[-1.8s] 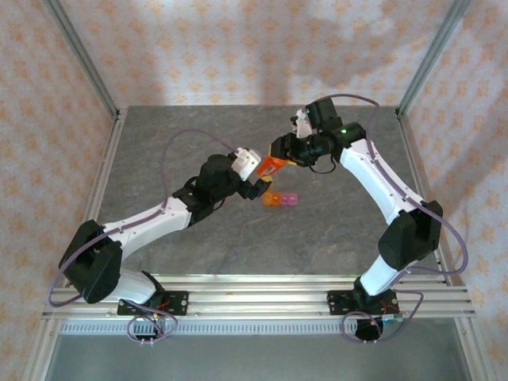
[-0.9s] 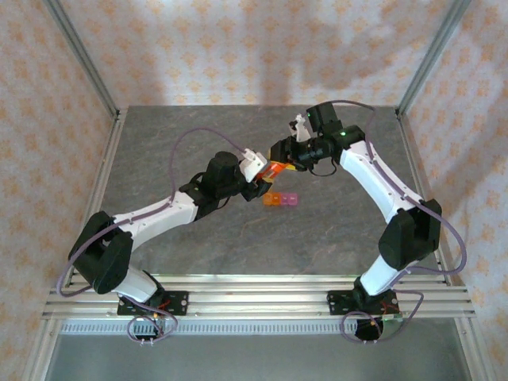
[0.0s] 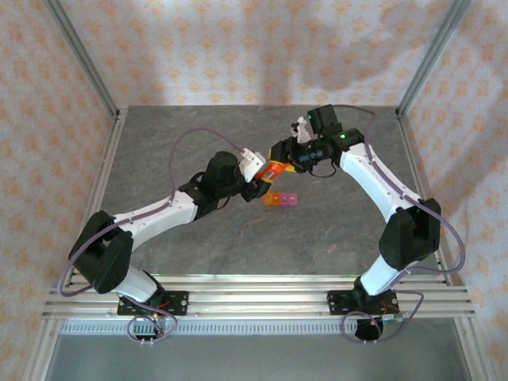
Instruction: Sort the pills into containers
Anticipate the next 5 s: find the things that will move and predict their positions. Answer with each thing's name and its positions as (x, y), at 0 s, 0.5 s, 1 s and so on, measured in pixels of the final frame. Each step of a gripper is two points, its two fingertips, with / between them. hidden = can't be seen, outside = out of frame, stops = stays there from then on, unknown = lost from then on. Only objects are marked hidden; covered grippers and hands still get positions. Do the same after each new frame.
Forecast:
orange bottle cap: (280, 163) (280, 157) (276, 149) (279, 147) (279, 149) (279, 151) (279, 153) (277, 154) stops
robot's right gripper: (269, 160)/(279, 165) (265, 153)/(281, 163) (284, 137)/(300, 149) (291, 137)/(306, 150) (276, 142)/(291, 153) (273, 146)/(284, 153) (274, 147)/(282, 153) (273, 147)/(281, 152) (271, 148)/(278, 154) stops

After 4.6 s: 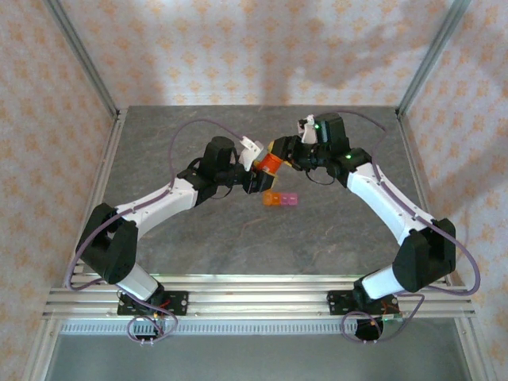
robot's right gripper: (271, 150)/(278, 156) (270, 151)/(278, 156) (276, 146)/(287, 151) (285, 140)/(298, 153) (270, 148)/(282, 160) (267, 150)/(274, 156) (274, 147)/(279, 150) (283, 136)/(294, 149) (271, 142)/(282, 156) (268, 148)/(276, 157) (270, 148)/(277, 153)

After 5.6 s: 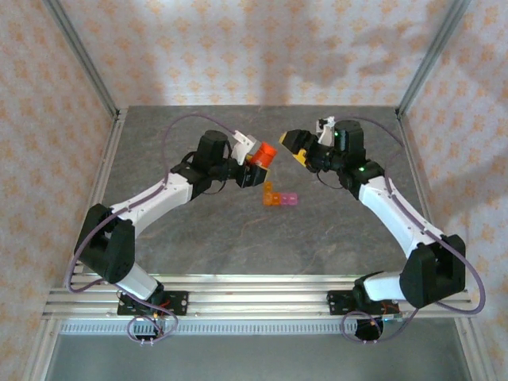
orange pill bottle: (260, 160) (264, 169) (264, 170) (264, 171) (263, 168) (262, 163) (264, 166) (264, 169) (262, 168) (263, 165) (265, 165)
orange bottle cap: (268, 150) (275, 160) (274, 161) (274, 162) (273, 158) (271, 152) (273, 156) (275, 160) (272, 159) (272, 154) (274, 154)
robot's right gripper: (282, 141)/(294, 153) (275, 146)/(286, 160) (269, 152)/(278, 162) (268, 153)/(274, 161) (272, 151)/(277, 155) (280, 145)/(291, 155) (275, 149)/(286, 161) (269, 151)/(279, 161) (270, 152)/(276, 157) (276, 148)/(280, 151) (285, 139)/(295, 151)

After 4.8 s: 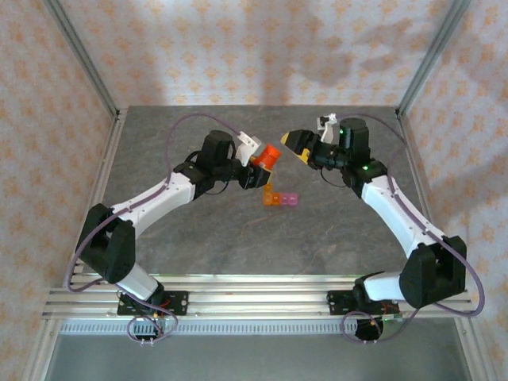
orange bottle cap: (272, 151) (277, 159) stops
robot's right gripper: (283, 141)/(294, 150) (275, 144)/(286, 157) (270, 150)/(279, 160) (272, 153)/(278, 159) (276, 147)/(281, 151) (285, 144)/(295, 157) (274, 151)/(284, 163) (274, 155)/(279, 161) (276, 151)/(280, 155) (285, 145)/(295, 155) (283, 145)/(293, 158)

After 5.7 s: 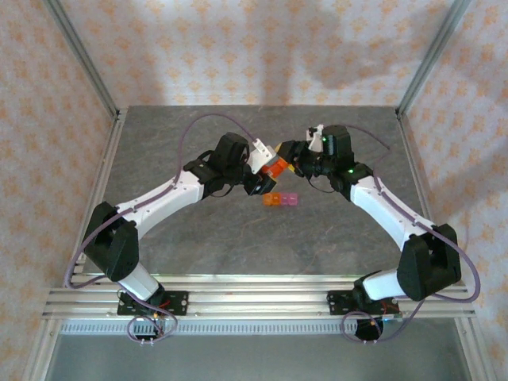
orange pill bottle: (271, 170) (272, 169) (273, 168) (271, 163) (265, 161) (270, 167) (270, 167) (269, 165) (269, 161) (265, 159) (267, 164)
orange bottle cap: (282, 161) (282, 159) (283, 157) (281, 152) (275, 149) (280, 157) (280, 157) (280, 156) (278, 150) (274, 148) (277, 154)
robot's left gripper: (268, 171)/(275, 181) (271, 169)/(279, 178) (275, 171)/(281, 179) (272, 167)/(279, 176) (263, 162)/(271, 172) (266, 168)/(274, 178) (265, 168)/(273, 178) (266, 169)/(274, 178) (273, 166)/(279, 173) (261, 160)/(269, 169) (262, 165)/(271, 175)
robot's right gripper: (276, 152)/(281, 159) (279, 148)/(285, 153) (279, 148)/(283, 150) (280, 143)/(289, 149) (286, 137)/(298, 149) (276, 144)/(287, 156) (274, 149)/(282, 157) (275, 149)/(281, 155) (277, 143)/(283, 146) (281, 142)/(292, 152) (273, 145)/(284, 157)

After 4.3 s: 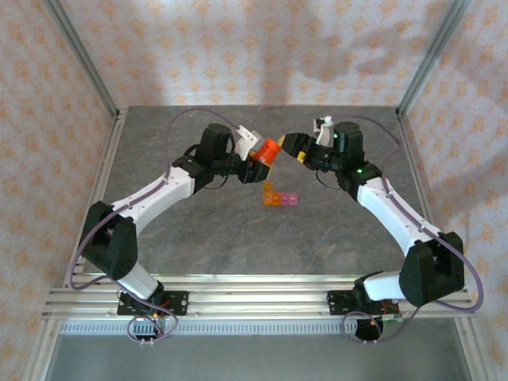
orange pill bottle: (264, 156) (267, 164) (268, 165) (267, 161) (266, 158) (258, 160) (251, 162) (244, 164) (240, 169) (240, 178) (243, 184)
orange bottle cap: (272, 145) (277, 153) (278, 156) (286, 149) (294, 144) (303, 160) (312, 176) (321, 192) (324, 190) (324, 190) hidden
robot's left gripper: (263, 161)/(271, 168) (263, 165)/(271, 174) (265, 165)/(273, 176) (265, 165)/(273, 175) (268, 164)/(274, 172) (262, 165)/(270, 172) (250, 167)/(260, 174) (242, 170)/(252, 176) (235, 176)/(246, 182) (233, 182)/(244, 189) (235, 190)/(246, 198)
robot's right gripper: (280, 142)/(291, 150) (275, 145)/(286, 157) (271, 146)/(281, 157) (274, 145)/(279, 151) (289, 135)/(295, 138) (302, 159)/(310, 163) (325, 181)/(333, 186) (320, 183)/(336, 192) (310, 177)/(325, 187) (295, 181)/(300, 184) (290, 187)/(293, 189)

